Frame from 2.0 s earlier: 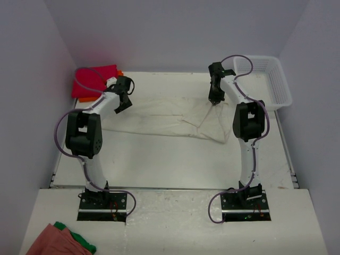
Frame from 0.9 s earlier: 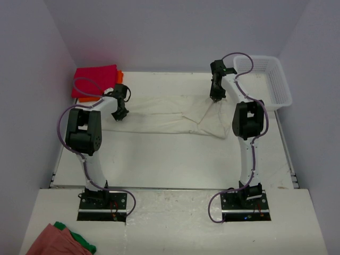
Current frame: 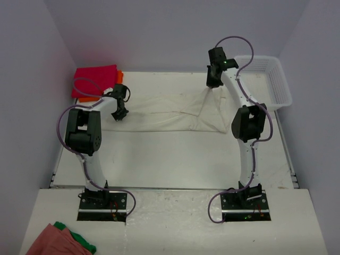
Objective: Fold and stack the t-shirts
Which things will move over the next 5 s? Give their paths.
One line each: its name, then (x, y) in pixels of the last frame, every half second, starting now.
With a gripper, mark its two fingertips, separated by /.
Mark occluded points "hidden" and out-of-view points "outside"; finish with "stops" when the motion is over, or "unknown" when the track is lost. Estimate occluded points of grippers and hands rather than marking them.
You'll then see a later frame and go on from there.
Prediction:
robot's left gripper: (120, 119)/(120, 119) (120, 119)/(120, 119) (122, 119)/(122, 119) (122, 119)/(122, 119) (122, 120)/(122, 120) (122, 120)/(122, 120) (122, 120)/(122, 120) (124, 119)/(124, 119) (134, 99)/(134, 99) (136, 114)/(136, 114) (129, 127)/(129, 127)
robot's right gripper: (212, 87)/(212, 87) (207, 91)/(215, 91) (194, 108)/(203, 109) (192, 113)/(199, 114) (193, 117)/(197, 118) (194, 116)/(194, 116) (189, 107)/(191, 107) (181, 93)/(196, 91) (205, 129)/(205, 129) (204, 122)/(204, 122) (202, 123)/(202, 123)

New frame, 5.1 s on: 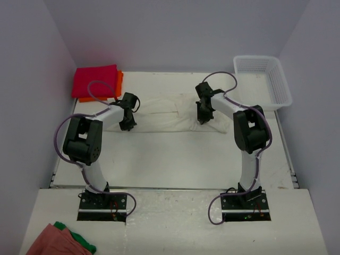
white t-shirt: (170, 113) (169, 117) (165, 128) (163, 137) (163, 136) (163, 136) (163, 136) (163, 136) (158, 131) (152, 127) (151, 126)
robot's left gripper: (128, 129)/(128, 129) (129, 135)/(129, 135) (137, 155)/(137, 155) (153, 167)/(153, 167) (170, 172)/(170, 172) (192, 131)/(192, 131) (186, 116)/(186, 116) (187, 113)/(187, 113) (177, 102)/(177, 102) (165, 97)/(165, 97) (164, 97)/(164, 97)
robot's right gripper: (202, 123)/(202, 123) (201, 125)/(201, 125) (201, 126)/(201, 126) (198, 122)/(198, 122) (201, 107)/(201, 107) (209, 91)/(209, 91) (211, 139)/(211, 139) (212, 160)/(212, 160) (189, 158)/(189, 158) (162, 161)/(162, 161) (152, 168)/(152, 168)

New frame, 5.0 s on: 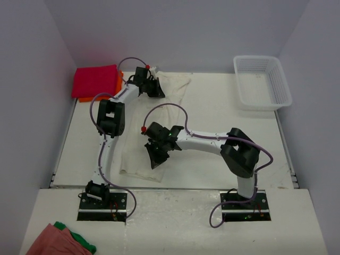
white t-shirt: (151, 126) (152, 127) (153, 127) (156, 127) (163, 126) (168, 126) stops
robot's left gripper: (164, 97)/(164, 97) (164, 97)/(164, 97) (164, 97)/(164, 97) (164, 97)/(164, 97) (170, 98)/(170, 98) (175, 97)/(175, 97) (173, 99)/(173, 99) (160, 104)/(162, 103) (143, 160)/(145, 160) (153, 175)/(153, 175) (156, 168)/(156, 168)
robot's right gripper: (152, 168)/(152, 168) (156, 177)/(156, 177) (162, 181)/(162, 181) (171, 183)/(171, 183) (180, 176)/(180, 176) (188, 173)/(188, 173) (190, 174)/(190, 174) (191, 175)/(191, 175) (187, 169)/(196, 170) (186, 169)/(186, 169) (182, 171)/(182, 171)

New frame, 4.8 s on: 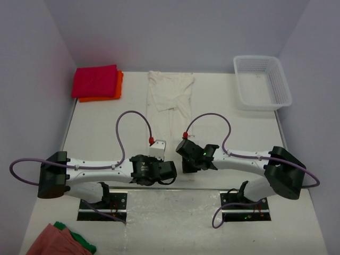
robot's left gripper: (156, 170)/(156, 170) (156, 168)/(156, 168) (150, 175)/(150, 175) (147, 180)/(147, 180) (144, 181)/(144, 181) (142, 177)/(144, 177) (142, 175)/(143, 175) (144, 175)/(145, 175) (144, 174)/(145, 175) (144, 176)/(145, 176) (139, 177)/(144, 178)
robot's right gripper: (184, 171)/(184, 171) (182, 171)/(182, 171) (183, 173)/(183, 173) (181, 173)/(181, 173) (185, 172)/(185, 172) (184, 172)/(199, 172) (189, 180)/(200, 182) (182, 176)/(191, 178) (180, 176)/(187, 178) (185, 177)/(191, 179) (188, 179)/(188, 179)

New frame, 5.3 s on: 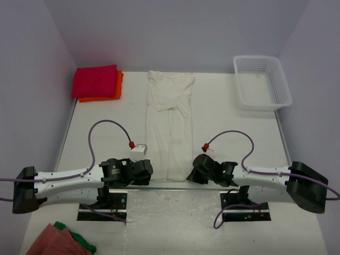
white t-shirt: (170, 126) (170, 126) (170, 126) (170, 127) (168, 129) (167, 136) (166, 138) (167, 137) (167, 135) (165, 124) (166, 119)
robot's left gripper: (140, 177)/(149, 178) (140, 179)/(148, 180) (143, 175)/(150, 176) (148, 175)/(149, 175) (145, 178)/(145, 178) (148, 187)/(148, 187) (148, 184)/(148, 184) (150, 183)/(150, 183) (152, 177)/(152, 177) (145, 152)/(145, 152) (145, 131)/(145, 131)
robot's right gripper: (188, 179)/(188, 179) (188, 179)/(188, 179) (188, 179)/(188, 179) (188, 179)/(188, 179) (188, 180)/(188, 180) (188, 189)/(188, 189) (195, 189)/(195, 189) (196, 188)/(196, 188) (192, 178)/(192, 178) (188, 159)/(188, 159) (187, 134)/(187, 134)

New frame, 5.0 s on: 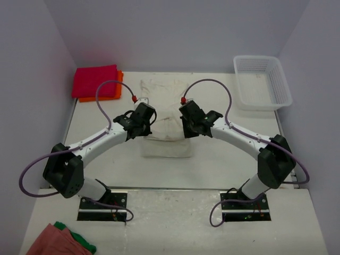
robot's left gripper: (145, 131)/(145, 131) (143, 123)/(143, 123) (144, 116)/(144, 116) (144, 116)/(144, 116) (136, 76)/(144, 75) (159, 121)/(159, 121) (155, 119)/(155, 119) (144, 131)/(144, 131) (139, 136)/(139, 136) (140, 137)/(140, 137) (135, 139)/(135, 139)
robot's right gripper: (187, 134)/(187, 134) (184, 125)/(184, 125) (184, 117)/(184, 117) (185, 115)/(185, 115) (182, 88)/(197, 84) (180, 122)/(180, 122) (180, 130)/(180, 130) (182, 133)/(182, 133) (189, 139)/(189, 139) (183, 147)/(193, 147) (179, 143)/(187, 144)

